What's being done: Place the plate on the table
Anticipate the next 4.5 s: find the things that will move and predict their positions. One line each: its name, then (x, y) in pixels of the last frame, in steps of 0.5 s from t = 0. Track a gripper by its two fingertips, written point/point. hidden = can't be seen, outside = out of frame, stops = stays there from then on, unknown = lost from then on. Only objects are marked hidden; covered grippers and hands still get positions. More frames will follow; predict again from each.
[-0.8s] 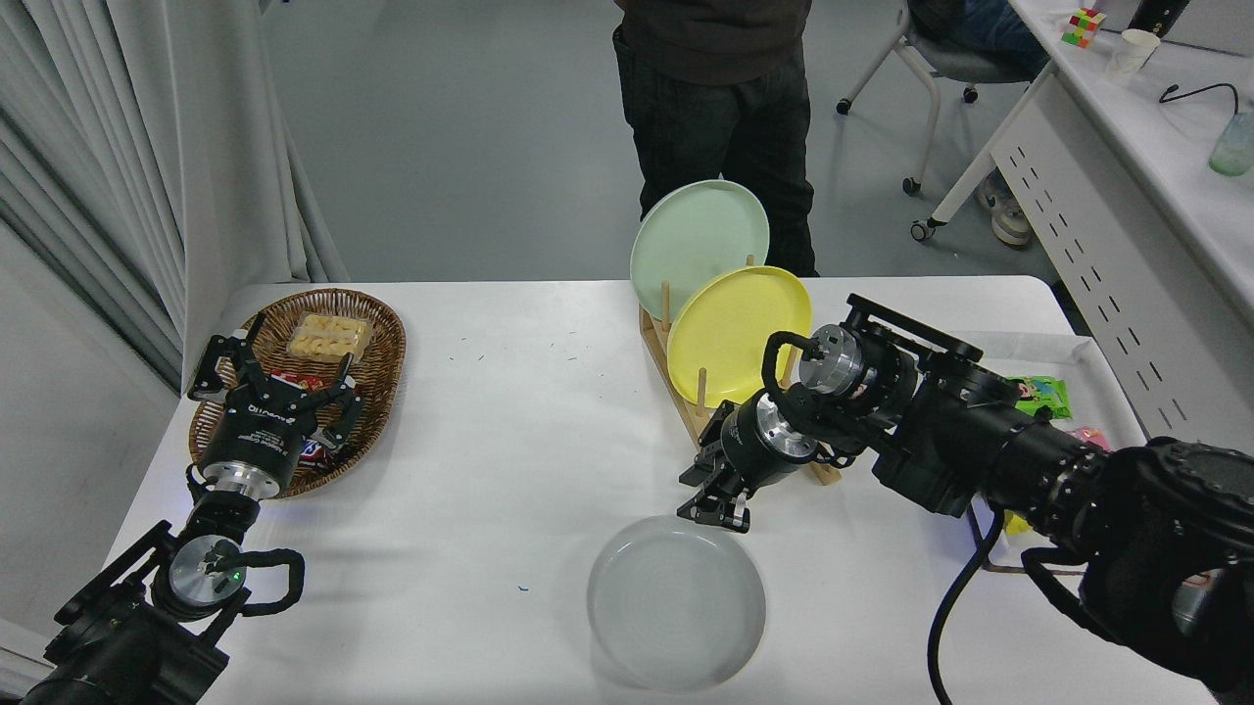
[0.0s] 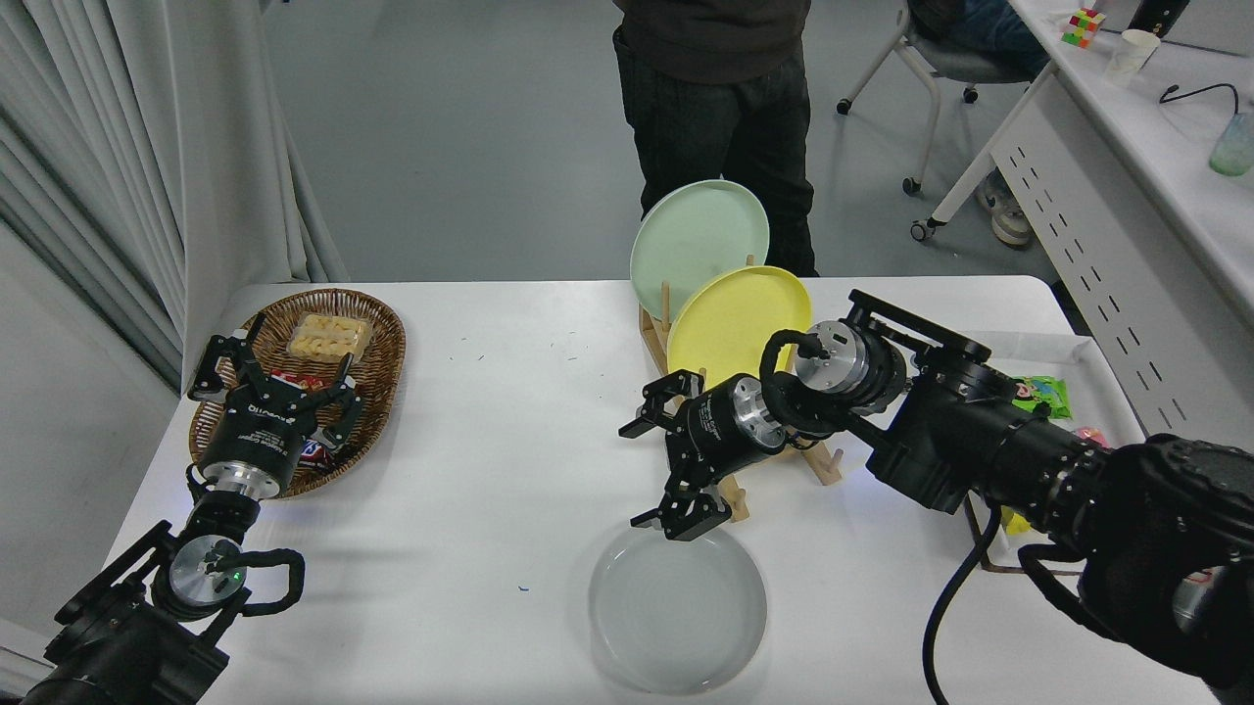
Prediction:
robot's right gripper: (631, 438)/(636, 519) (566, 363)/(580, 454) (516, 258)/(534, 364) (509, 109)/(515, 241) outside/(685, 85) outside/(867, 99) (992, 157)/(932, 239) (1074, 279)/(1011, 347) (1056, 311)/(988, 367) (1053, 340)/(975, 384)

